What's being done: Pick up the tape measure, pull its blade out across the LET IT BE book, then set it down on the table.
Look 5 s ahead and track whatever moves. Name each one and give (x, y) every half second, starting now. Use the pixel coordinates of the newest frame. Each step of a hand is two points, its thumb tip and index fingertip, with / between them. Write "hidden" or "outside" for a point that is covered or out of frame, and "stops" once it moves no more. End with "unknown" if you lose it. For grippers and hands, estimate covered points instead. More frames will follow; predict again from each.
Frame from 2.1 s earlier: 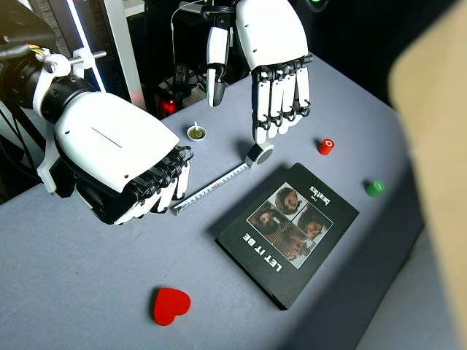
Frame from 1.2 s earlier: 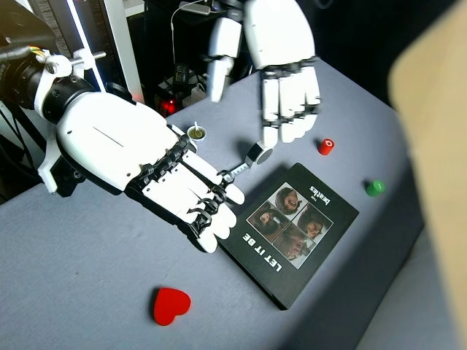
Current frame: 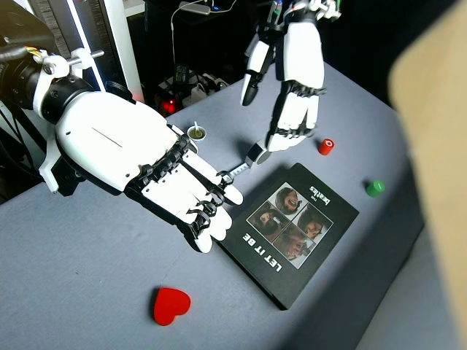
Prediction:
silver tape measure: (259, 153) (259, 153) (259, 153) (259, 153) (259, 153) (259, 153) (257, 152) (256, 152) (259, 148) (283, 150) (307, 151)
left robot hand: (192, 155)/(241, 201) (192, 155)/(241, 202) (192, 155)/(240, 202) (193, 154)/(240, 201) (193, 153)/(241, 199) (193, 152)/(242, 199) (193, 152)/(241, 199) (194, 152)/(241, 199) (199, 153)/(246, 197) (224, 158)/(266, 191) (250, 164)/(286, 185)
right robot hand: (244, 104)/(269, 149) (237, 114)/(262, 157) (236, 123)/(263, 162) (239, 129)/(268, 165) (244, 134)/(274, 166) (245, 137)/(274, 167) (243, 139)/(272, 168) (244, 142)/(268, 167) (258, 142)/(265, 159) (280, 141)/(290, 161) (302, 140)/(314, 164)

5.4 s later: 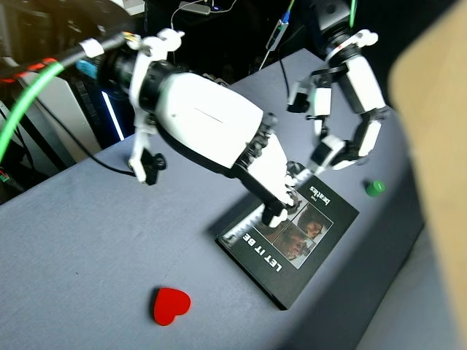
silver tape measure: (325, 152) (341, 152) (351, 151) (355, 151) (356, 151) (358, 150) (359, 150) (360, 150) (359, 150) (358, 150) (355, 150)
left robot hand: (270, 168)/(302, 180) (298, 189)/(329, 197) (308, 196)/(338, 202) (307, 210)/(333, 218) (308, 219)/(332, 226) (310, 222)/(332, 230) (310, 223)/(331, 231) (310, 223)/(328, 230) (306, 224)/(314, 227) (298, 228)/(306, 233) (282, 242)/(289, 246)
right robot hand: (320, 139)/(333, 166) (334, 142)/(350, 166) (340, 144)/(360, 165) (344, 144)/(365, 163) (345, 144)/(366, 163) (347, 144)/(368, 163) (347, 144)/(369, 163) (347, 144)/(369, 163) (347, 144)/(369, 163) (347, 144)/(368, 163) (344, 144)/(364, 164)

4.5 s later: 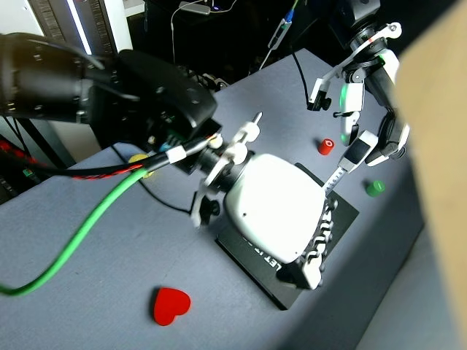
left robot hand: (298, 228)/(306, 233) (282, 242)/(289, 246) (255, 273)/(263, 279) (231, 310)/(238, 315) (218, 323)/(225, 329) (210, 326)/(218, 333) (210, 311)/(230, 320) (217, 274)/(259, 305) (232, 214)/(291, 293) (230, 177)/(290, 262) (223, 166)/(281, 244)

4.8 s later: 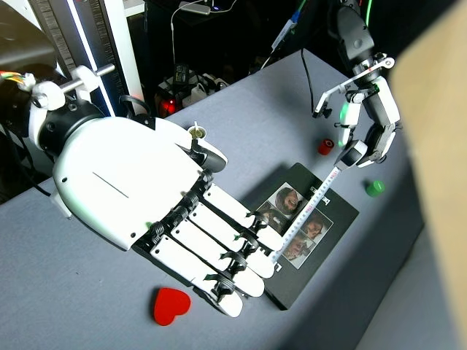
silver tape measure: (352, 155) (356, 154) (360, 156) (360, 159) (360, 160) (362, 158) (353, 143) (327, 126) (304, 127) (291, 137) (292, 146)
left robot hand: (223, 166)/(282, 246) (222, 166)/(281, 240) (222, 165)/(280, 237) (222, 164)/(281, 236) (222, 164)/(281, 235) (222, 162)/(282, 232) (221, 161)/(282, 230) stops
right robot hand: (342, 147)/(358, 165) (346, 148)/(363, 163) (350, 150)/(366, 166) (351, 153)/(366, 169) (351, 155)/(366, 171) (353, 152)/(369, 169) (345, 136)/(361, 155) (319, 120)/(333, 139) (297, 122)/(309, 139) (285, 132)/(298, 147) (285, 140)/(300, 156)

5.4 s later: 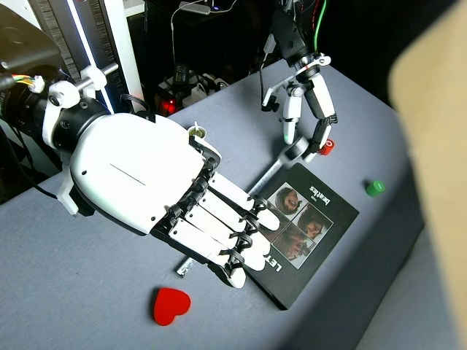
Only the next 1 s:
left robot hand: (218, 160)/(278, 227) (218, 160)/(277, 227) (213, 170)/(260, 221)
right robot hand: (288, 143)/(305, 160) (312, 141)/(341, 163) (334, 136)/(368, 167)

